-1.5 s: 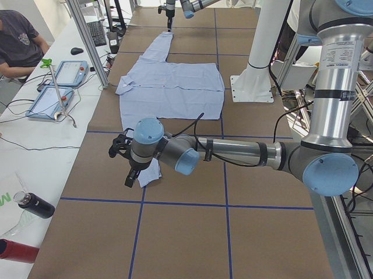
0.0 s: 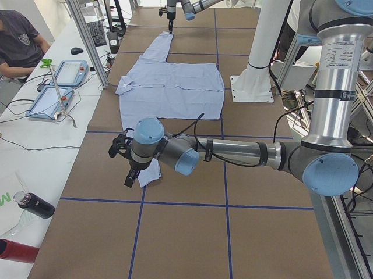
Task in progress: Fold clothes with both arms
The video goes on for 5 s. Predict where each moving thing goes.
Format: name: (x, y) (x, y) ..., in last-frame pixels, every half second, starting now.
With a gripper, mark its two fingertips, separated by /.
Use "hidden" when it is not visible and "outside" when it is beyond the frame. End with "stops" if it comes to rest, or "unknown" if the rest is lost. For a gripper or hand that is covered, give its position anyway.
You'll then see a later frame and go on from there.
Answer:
robot's left gripper: (130, 183)/(141, 165) (130, 183)/(141, 165) (130, 183)/(141, 165) (130, 183)/(141, 164) (130, 182)/(140, 164) (129, 182)/(140, 164) (130, 182)/(140, 164) (130, 184)/(141, 165) (131, 188)/(141, 169) (132, 190)/(142, 171) (132, 191)/(142, 172)
robot's right gripper: (171, 34)/(172, 32) (171, 34)/(172, 32) (171, 35)/(172, 32) (172, 35)/(172, 33) (171, 34)/(172, 34) (169, 33)/(169, 33) (166, 27)/(166, 27) (159, 32)/(159, 32) (156, 40)/(156, 40) (155, 50)/(155, 50) (151, 62)/(151, 62)

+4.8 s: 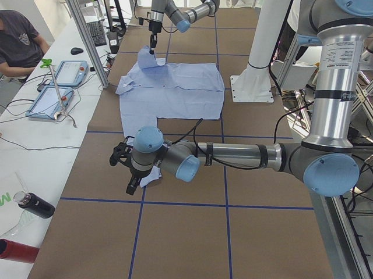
robot's left gripper: (132, 190)/(142, 172) (131, 192)/(141, 173) (131, 193)/(141, 174) (130, 192)/(140, 173) (130, 192)/(140, 174) (129, 192)/(139, 174) (129, 194)/(139, 175) (127, 191)/(135, 171) (132, 175)/(137, 157) (140, 169)/(141, 152) (145, 180)/(145, 164)
robot's right gripper: (151, 57)/(151, 57) (150, 68)/(150, 68) (152, 78)/(152, 78) (154, 85)/(154, 85) (155, 87)/(155, 87) (155, 89)/(155, 88) (156, 91)/(155, 85) (158, 84)/(157, 78) (157, 65)/(158, 58) (159, 43)/(157, 36) (162, 33)/(160, 27)

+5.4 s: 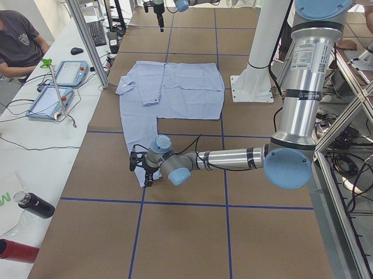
robot's left gripper: (146, 183)/(147, 169) (147, 184)/(148, 172) (148, 183)/(148, 175) (149, 186)/(149, 178) stops

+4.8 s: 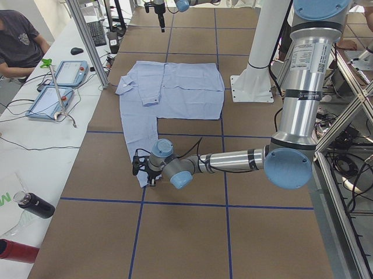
light blue long-sleeved shirt: (164, 100) (164, 100) (164, 100) (165, 99) (165, 98) (166, 97) (167, 95) (168, 93) (169, 92) stops
robot's left gripper: (149, 182)/(149, 178) (149, 183)/(150, 179) (150, 183)/(150, 179) (151, 180)/(151, 180) (156, 163)/(156, 163) (150, 122)/(150, 122) (152, 95)/(152, 95) (158, 75)/(158, 75) (158, 65)/(158, 65) (157, 61)/(157, 61) (153, 57)/(153, 57)
robot's right gripper: (164, 33)/(162, 27) (164, 33)/(162, 27) (163, 33)/(162, 27) (163, 31)/(161, 26) (164, 28)/(163, 22) (169, 28)/(168, 23) (176, 25)/(175, 20) stops

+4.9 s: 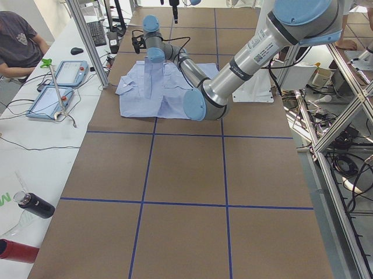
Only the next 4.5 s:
robot's left gripper: (153, 58)/(153, 58) (155, 54)/(155, 54) (161, 60)/(161, 60) (165, 64)/(165, 64) (168, 61)/(168, 60) (172, 66)/(171, 53) (174, 77)/(172, 64) (175, 82)/(173, 68) (176, 84)/(176, 71) (177, 83)/(177, 70)
robot's right gripper: (177, 24)/(176, 18) (176, 24)/(176, 18) (176, 24)/(176, 19) (177, 25)/(176, 19) (176, 25)/(176, 19) (175, 25)/(175, 19) (178, 30)/(178, 25) (191, 49)/(191, 44) (206, 63)/(206, 58) (211, 67)/(212, 61)

